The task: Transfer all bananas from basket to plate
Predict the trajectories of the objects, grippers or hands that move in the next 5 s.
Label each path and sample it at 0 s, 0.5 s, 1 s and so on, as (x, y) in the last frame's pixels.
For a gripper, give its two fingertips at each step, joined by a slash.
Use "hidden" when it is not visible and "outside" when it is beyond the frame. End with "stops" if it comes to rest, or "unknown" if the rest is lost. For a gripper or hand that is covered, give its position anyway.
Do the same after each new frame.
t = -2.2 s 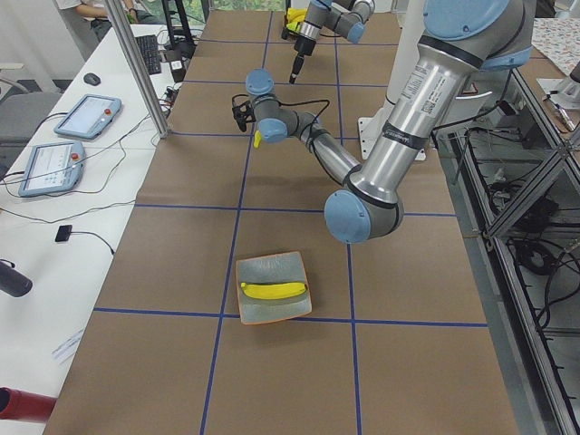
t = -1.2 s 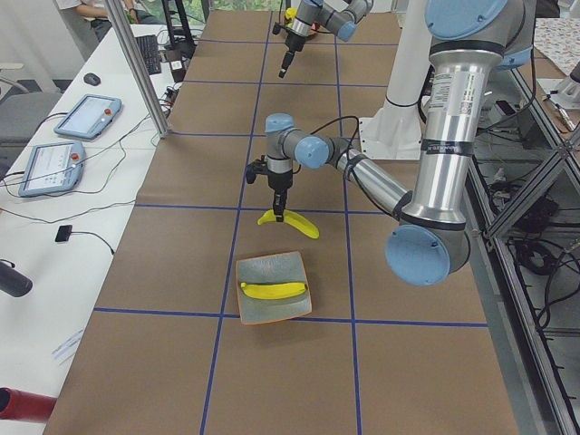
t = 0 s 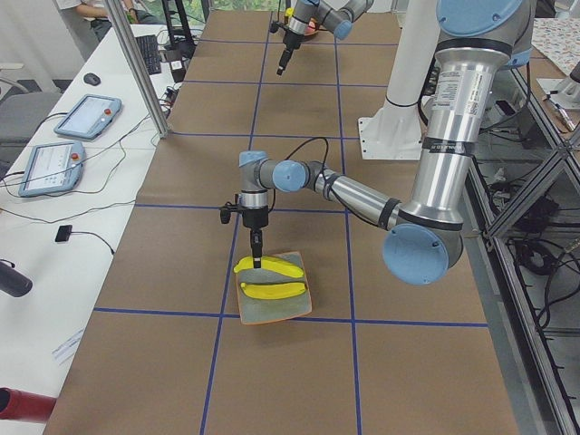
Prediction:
bright yellow banana: (269, 265) (270, 270) (270, 275) stops
robot's left gripper: (258, 269)/(259, 264) (256, 270)/(255, 266) (256, 272)/(254, 268) (254, 269)/(250, 259) (253, 246)/(251, 233) (259, 217)/(259, 199) (263, 214)/(264, 196) (265, 213)/(266, 195) (268, 212)/(269, 194) stops
robot's right gripper: (278, 75)/(282, 70) (279, 75)/(282, 70) (279, 75)/(283, 70) (279, 75)/(283, 70) (281, 71)/(284, 65) (281, 45)/(284, 39) (287, 19)/(288, 13) (297, 8)/(296, 1) (299, 8)/(297, 1) (300, 9)/(299, 3) (301, 11)/(300, 5)

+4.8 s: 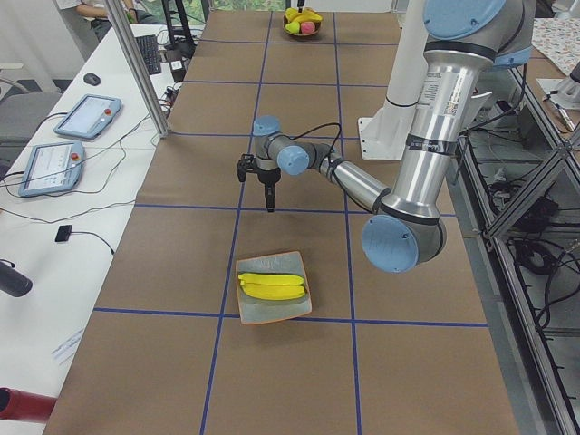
yellow banana: (302, 15) (302, 15) (303, 15) (303, 15) (298, 10) (294, 4) (286, 5) (275, 14) (270, 30) (270, 51) (270, 73)
robot's left gripper: (271, 211)/(271, 194) (270, 213)/(270, 196) (270, 214)/(270, 197) (270, 216)/(270, 199) (269, 215)/(269, 198) (268, 210)/(268, 193) (265, 193)/(266, 175) (268, 165)/(271, 146) (280, 133)/(282, 113) (283, 107)/(284, 86) (287, 96)/(290, 75)
robot's right gripper: (301, 10)/(300, 4) (301, 11)/(300, 6) (301, 12)/(300, 8) (300, 11)/(299, 9) (298, 8)/(298, 5) outside outside (273, 6)/(273, 6) (260, 29)/(260, 28) (259, 57)/(259, 55) (266, 77)/(267, 76)

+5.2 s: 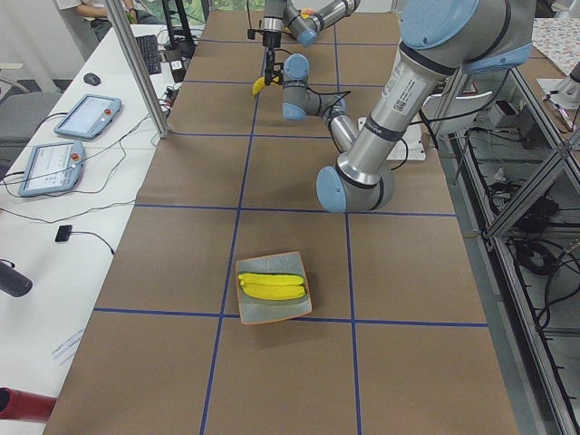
yellow banana: (270, 82) (272, 86) (273, 90) (272, 97) (270, 106) (268, 115) (266, 138) (265, 173) (264, 208) (263, 235) (265, 250)
robot's left gripper: (287, 96)/(291, 74) (288, 99)/(292, 77) (289, 98)/(292, 78) (289, 95)/(292, 81) (289, 93)/(291, 84) (286, 107)/(288, 98) (273, 142)/(274, 133) (271, 173)/(273, 166) (275, 213)/(278, 208) (275, 244)/(280, 240) (277, 258)/(281, 255)
robot's right gripper: (269, 80)/(269, 79) (273, 84)/(274, 84) (274, 87)/(275, 87) (274, 87)/(275, 87) (273, 84)/(275, 85) (264, 72)/(268, 73) (260, 65)/(265, 65) stops

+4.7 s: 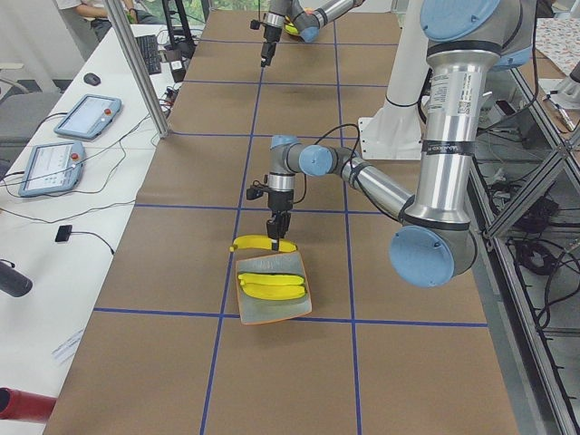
yellow banana: (263, 243) (265, 253) (268, 259) (270, 265) (273, 270) stops
robot's left gripper: (275, 250)/(280, 247) (278, 260)/(282, 257) (280, 265)/(284, 262) (279, 266)/(285, 262) (272, 240)/(283, 234) (269, 200)/(278, 189) (270, 189)/(278, 178) stops
robot's right gripper: (263, 67)/(268, 65) (263, 67)/(268, 65) (262, 68)/(267, 66) (262, 68)/(267, 66) (261, 66)/(266, 64) (257, 51)/(262, 49) (267, 26)/(270, 22) (290, 17)/(291, 9) (301, 17)/(300, 9) stops

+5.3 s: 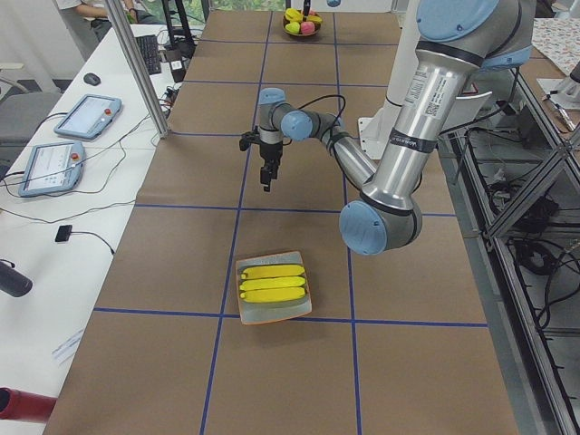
curved dark yellow banana: (304, 17) (304, 17) (302, 12) (292, 12) (280, 14) (268, 15) (264, 29) (262, 47) (263, 62) (267, 72) (272, 81)
robot's left gripper: (267, 191)/(274, 179) (267, 191)/(274, 179) (268, 190)/(274, 179) (268, 190)/(274, 178) (267, 181)/(272, 167) (263, 166)/(268, 151) (266, 148)/(273, 130) (272, 135)/(278, 116) (276, 121)/(283, 102) (291, 102)/(298, 82) (295, 95)/(302, 74)
robot's right gripper: (305, 19)/(305, 12) (305, 19)/(305, 16) (304, 10)/(304, 7) (299, 4)/(299, 2) (282, 0)/outside (265, 11)/(267, 11) (259, 28)/(261, 28) (257, 45)/(260, 45) (263, 63)/(265, 64) (267, 72)/(269, 74) (275, 80)/(276, 82)

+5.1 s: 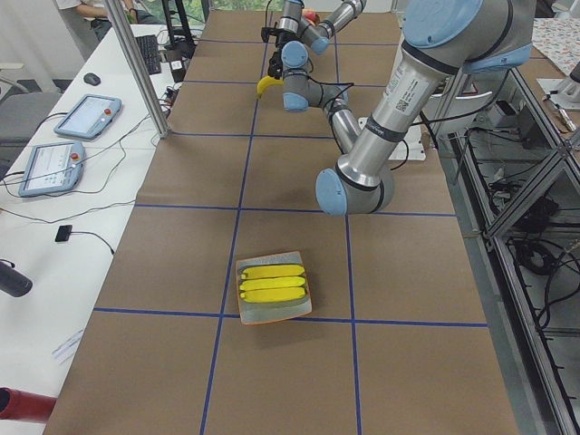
curved dark yellow banana: (273, 82) (274, 81) (276, 80) (278, 80) (279, 80) (280, 80) (279, 82) (272, 93) (261, 114) (245, 154) (230, 195)
robot's left gripper: (295, 95)/(303, 74) (296, 92)/(304, 71) (297, 91)/(304, 70) (299, 89)/(306, 69) (301, 88)/(308, 69) (302, 85)/(307, 71) (306, 82)/(309, 73) (303, 85)/(305, 76) (282, 110)/(283, 100) (268, 151)/(271, 142) (250, 206)/(255, 198)
robot's right gripper: (276, 80)/(277, 82) (278, 78)/(279, 81) (282, 76)/(283, 80) (285, 76)/(286, 80) (285, 75)/(286, 80) (285, 75)/(287, 79) (285, 73)/(286, 78) (284, 59)/(287, 70) (274, 47)/(278, 58) (273, 44)/(276, 52) (272, 46)/(276, 53)

